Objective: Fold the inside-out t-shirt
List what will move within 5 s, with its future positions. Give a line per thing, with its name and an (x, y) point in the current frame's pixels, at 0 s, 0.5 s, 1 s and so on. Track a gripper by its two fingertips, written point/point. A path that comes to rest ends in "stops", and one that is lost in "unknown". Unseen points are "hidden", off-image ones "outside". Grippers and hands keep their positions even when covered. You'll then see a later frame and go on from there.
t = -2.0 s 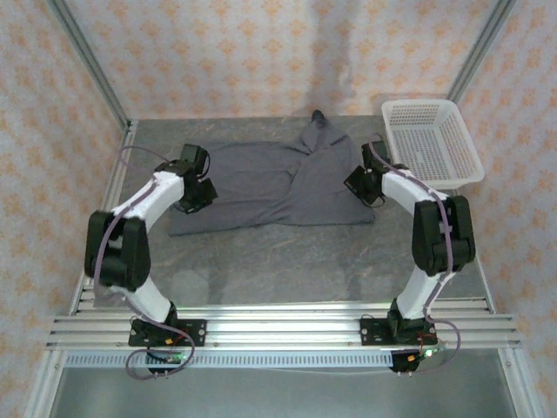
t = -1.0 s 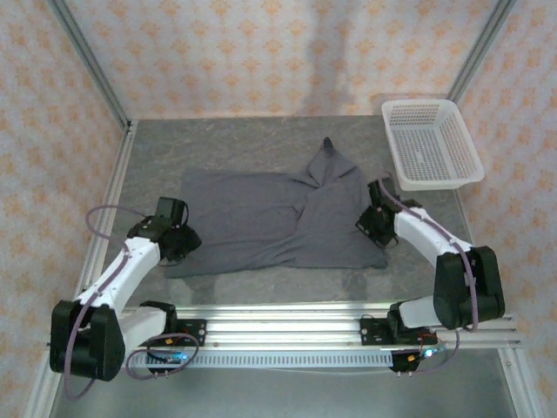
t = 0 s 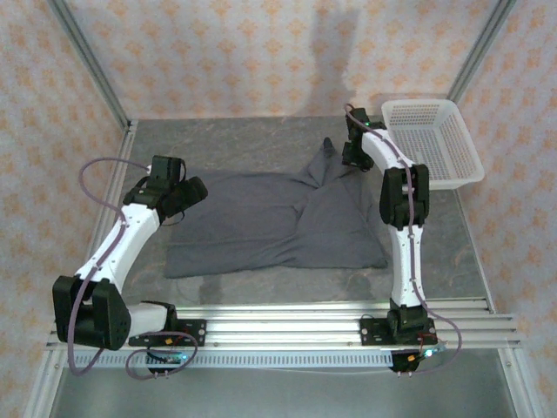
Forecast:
dark grey t-shirt: (280, 219) (280, 219) (280, 219) (280, 219) (279, 218) (278, 217) (278, 220) (277, 227) (278, 233) stops
robot's left gripper: (179, 202)/(199, 190) (178, 191)/(200, 178) (178, 175)/(190, 169) (184, 171)/(194, 166) (187, 169)/(187, 169) (179, 178)/(179, 178) (171, 184)/(171, 184) (167, 195)/(167, 195) (169, 228)/(178, 222) (176, 196)/(198, 184) (179, 208)/(201, 196)
robot's right gripper: (350, 163)/(361, 166) (352, 165)/(352, 165) (350, 163)/(350, 163) (349, 163)/(349, 163) (351, 162)/(351, 162) (358, 163)/(358, 163) (364, 172)/(364, 172) (367, 182)/(367, 182) (365, 205)/(373, 210) (343, 168)/(357, 175) (351, 184)/(351, 184)

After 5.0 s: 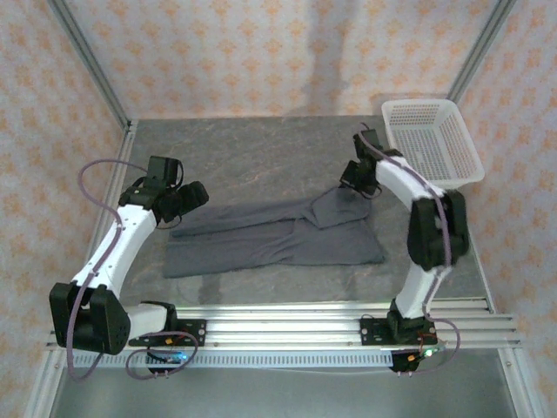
dark grey t-shirt: (278, 233) (277, 235) (277, 235) (275, 239) (273, 238) (272, 215) (265, 211) (264, 212) (259, 204) (254, 197) (254, 197)
robot's left gripper: (179, 208)/(201, 196) (180, 210)/(202, 199) (217, 217)/(217, 217) (219, 225)/(219, 225) (223, 224)/(223, 224) (243, 170)/(243, 170) (247, 145)/(247, 145) (229, 171)/(229, 171) (244, 154)/(244, 154) (231, 155)/(242, 149) (194, 232)/(216, 217)
robot's right gripper: (352, 185)/(352, 185) (368, 235)/(378, 244) (340, 206)/(342, 207) (336, 225)/(337, 226) (348, 223)/(348, 223) (338, 224)/(338, 224) (309, 233)/(309, 233) (307, 242)/(307, 242) (288, 248)/(288, 248) (285, 237)/(288, 239) (296, 253)/(306, 259)

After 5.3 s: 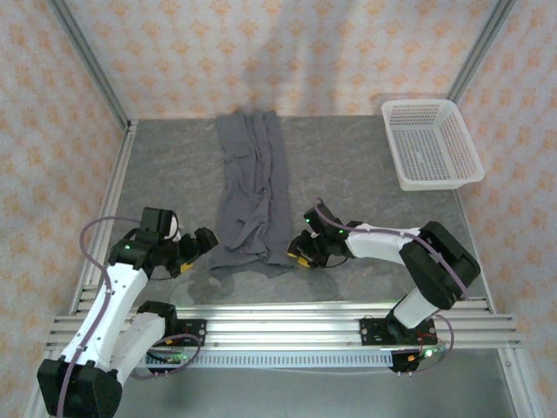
dark grey t-shirt: (254, 197) (254, 197) (254, 197) (254, 197) (254, 197) (255, 197) (259, 203) (259, 189) (257, 166) (256, 152) (255, 152)
robot's left gripper: (192, 262)/(215, 244) (199, 278)/(216, 262) (206, 277)/(218, 265) (210, 260)/(220, 250) (211, 264)/(222, 252) (225, 251)/(225, 251) (226, 269)/(226, 269) (218, 206)/(218, 206) (222, 158)/(222, 158) (226, 127)/(226, 127) (201, 150)/(211, 136)
robot's right gripper: (290, 254)/(298, 260) (285, 252)/(290, 255) (287, 254)/(288, 254) (287, 253)/(288, 254) (287, 254)/(288, 254) (288, 253)/(288, 253) (304, 273)/(304, 273) (295, 192)/(295, 192) (288, 146)/(288, 146) (287, 124)/(291, 128) (297, 147)/(310, 157)

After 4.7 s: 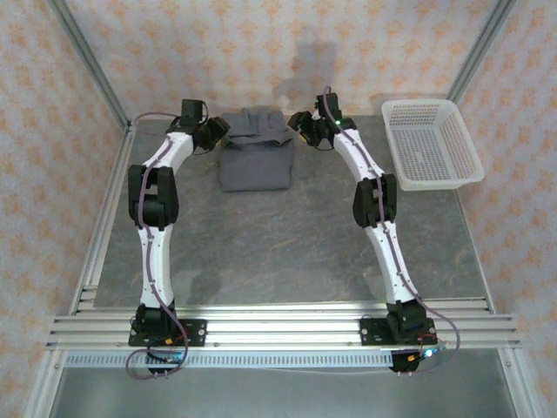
dark grey t-shirt: (255, 152) (255, 152) (255, 152) (266, 192) (274, 224) (274, 224) (273, 223) (265, 204) (265, 182) (265, 180) (266, 185)
robot's left gripper: (218, 137)/(226, 128) (206, 166)/(217, 153) (228, 178)/(228, 178) (227, 246)/(238, 237) (217, 205)/(233, 195) (235, 197)/(236, 196) (229, 185)/(229, 185) (226, 168)/(226, 168) (229, 145)/(229, 145) (222, 161)/(234, 153) (230, 162)/(242, 153)
robot's right gripper: (289, 125)/(299, 134) (286, 162)/(299, 170) (283, 176)/(284, 176) (302, 237)/(311, 241) (302, 183)/(317, 188) (305, 188)/(305, 188) (306, 173)/(306, 173) (299, 163)/(299, 163) (293, 134)/(295, 135) (292, 150)/(307, 156) (286, 149)/(296, 155)

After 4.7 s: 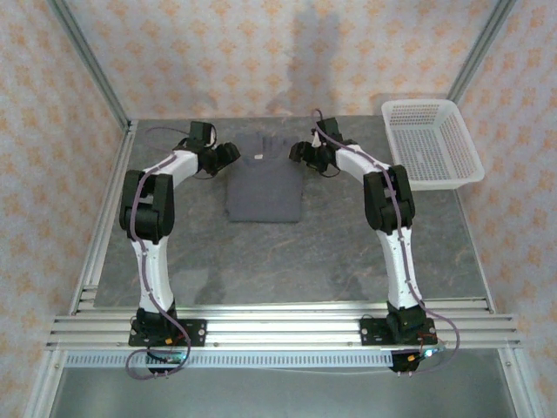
dark grey t-shirt: (265, 179) (266, 189) (268, 199) (273, 222) (278, 222) (278, 220) (278, 219) (275, 183) (276, 194) (278, 219) (280, 210)
robot's left gripper: (223, 164)/(236, 155) (238, 159)/(248, 151) (252, 162)/(252, 162) (248, 202)/(251, 200) (243, 203)/(253, 196) (245, 199)/(254, 192) (246, 198)/(255, 192) (253, 168)/(253, 168) (246, 158)/(246, 158) (244, 208)/(244, 208) (245, 201)/(250, 199)
robot's right gripper: (292, 156)/(307, 163) (283, 149)/(294, 155) (289, 160)/(289, 160) (300, 189)/(300, 189) (297, 178)/(310, 183) (296, 191)/(308, 195) (292, 190)/(301, 195) (296, 166)/(296, 166) (307, 155)/(307, 155) (306, 206)/(306, 206) (305, 201)/(307, 202)

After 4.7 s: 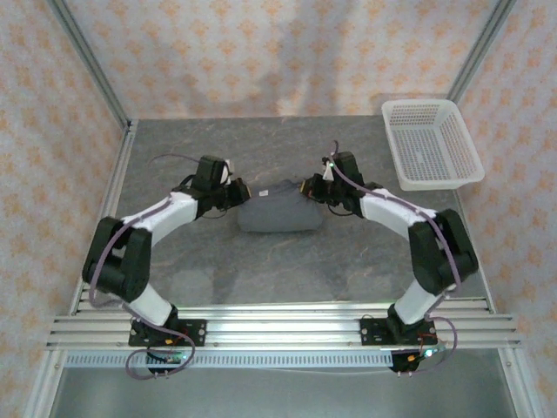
dark grey t-shirt: (279, 209) (280, 211) (281, 212) (271, 209) (245, 199) (219, 188) (203, 177) (203, 164) (202, 151) (191, 136) (182, 135)
robot's left gripper: (246, 194)/(247, 194) (238, 197)/(251, 193) (247, 193)/(251, 192) (249, 207)/(257, 203) (220, 180)/(245, 171) (193, 207)/(219, 193) (202, 214)/(218, 191) (214, 198)/(224, 176) (212, 164)/(218, 147) (190, 149)/(196, 132) (196, 153)/(206, 132)
robot's right gripper: (304, 189)/(305, 189) (308, 200)/(317, 204) (304, 196)/(307, 197) (311, 210)/(315, 212) (303, 207)/(316, 216) (238, 181)/(247, 188) (285, 143)/(300, 157) (311, 156)/(328, 171) stops

